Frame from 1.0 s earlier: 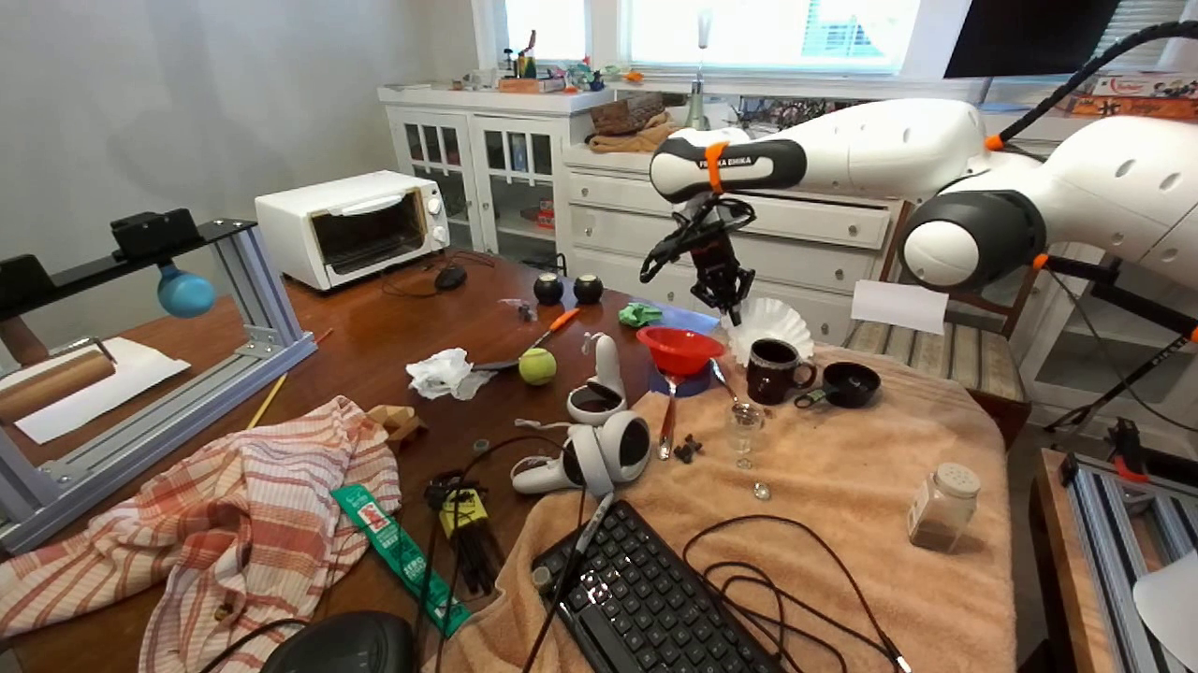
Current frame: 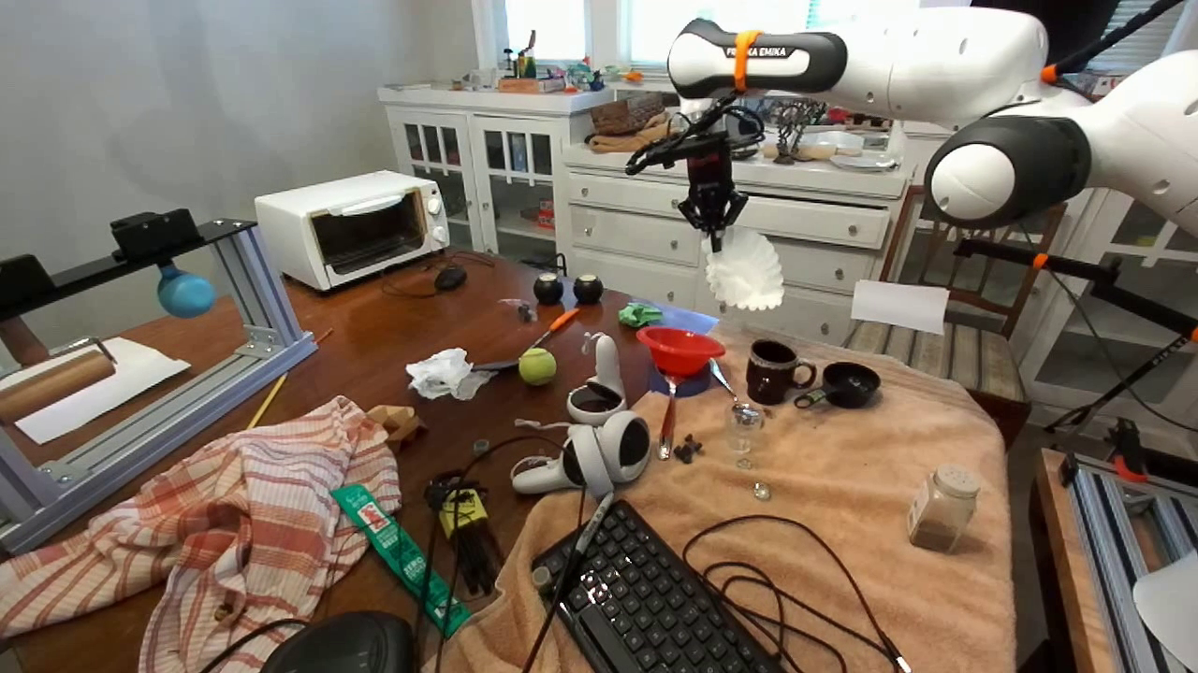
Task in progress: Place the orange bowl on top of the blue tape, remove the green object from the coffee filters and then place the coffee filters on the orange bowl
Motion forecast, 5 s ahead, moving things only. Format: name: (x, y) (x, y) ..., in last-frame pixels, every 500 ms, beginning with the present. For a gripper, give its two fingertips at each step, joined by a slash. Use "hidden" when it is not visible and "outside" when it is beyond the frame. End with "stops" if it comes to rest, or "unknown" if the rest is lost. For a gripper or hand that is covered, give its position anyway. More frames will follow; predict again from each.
white coffee filters: (743, 269) (733, 279) (723, 288) (699, 294) (707, 298) (726, 305) (750, 299) (757, 297) (760, 296) (735, 287) (694, 295)
gripper: (719, 252)/(718, 252) (677, 292)/(676, 292) (694, 270)/(693, 270) (674, 276)/(673, 276) (680, 277)/(679, 277) (693, 291)/(692, 291) (714, 289)/(714, 289) (717, 288)/(716, 288) (722, 296)/(721, 296) (708, 287)/(707, 287) (661, 295)/(661, 295)

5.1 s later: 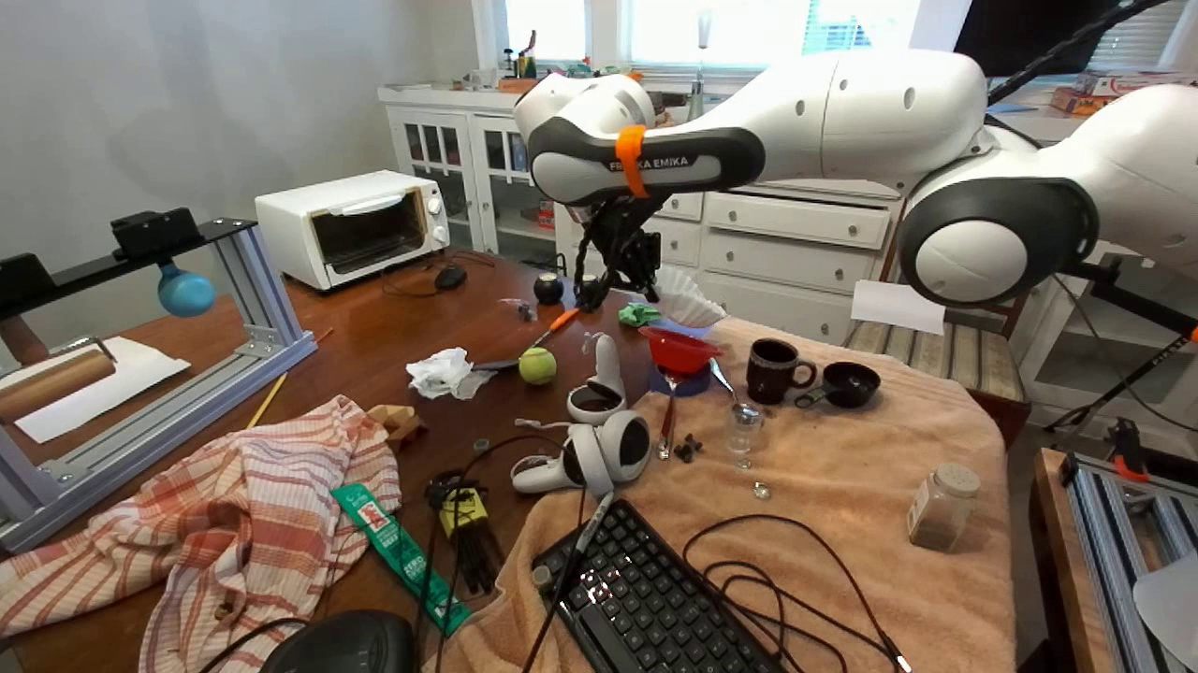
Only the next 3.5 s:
white coffee filters: (683, 299) (682, 312) (681, 325) stops
gripper: (657, 298)/(657, 299) (654, 311)/(653, 311) (654, 325)/(653, 325) (665, 331)/(665, 331) (660, 338)/(660, 339) (664, 326)/(647, 343) (660, 290)/(630, 318) (640, 259)/(607, 282)

